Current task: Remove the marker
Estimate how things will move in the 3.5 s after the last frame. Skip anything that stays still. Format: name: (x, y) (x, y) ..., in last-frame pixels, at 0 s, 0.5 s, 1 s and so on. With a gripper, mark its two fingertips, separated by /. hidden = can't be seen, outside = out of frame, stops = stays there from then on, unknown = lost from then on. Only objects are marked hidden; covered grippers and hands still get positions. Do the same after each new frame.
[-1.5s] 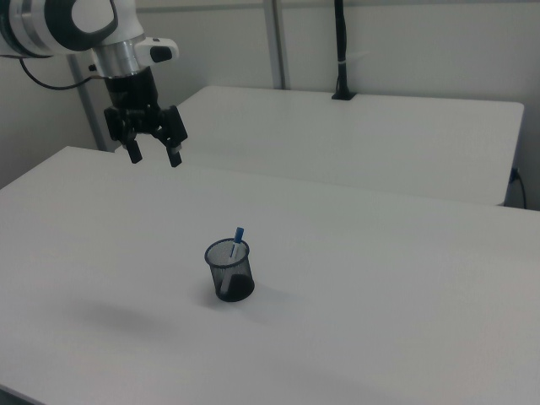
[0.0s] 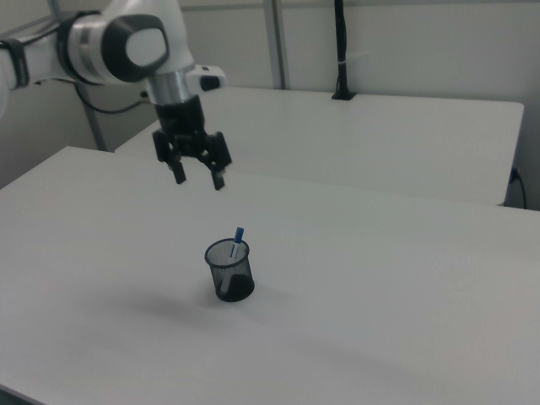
blue and white marker: (231, 261) (234, 261) (237, 261) (238, 250) (224, 240) (192, 245) (159, 250) (163, 265)
gripper: (219, 187)/(184, 182) (251, 223)/(216, 218) (251, 237)/(237, 235) (248, 234)/(241, 233) (236, 188)/(230, 186) (183, 193)/(177, 192) (174, 224)/(167, 222) (182, 236)/(164, 231)

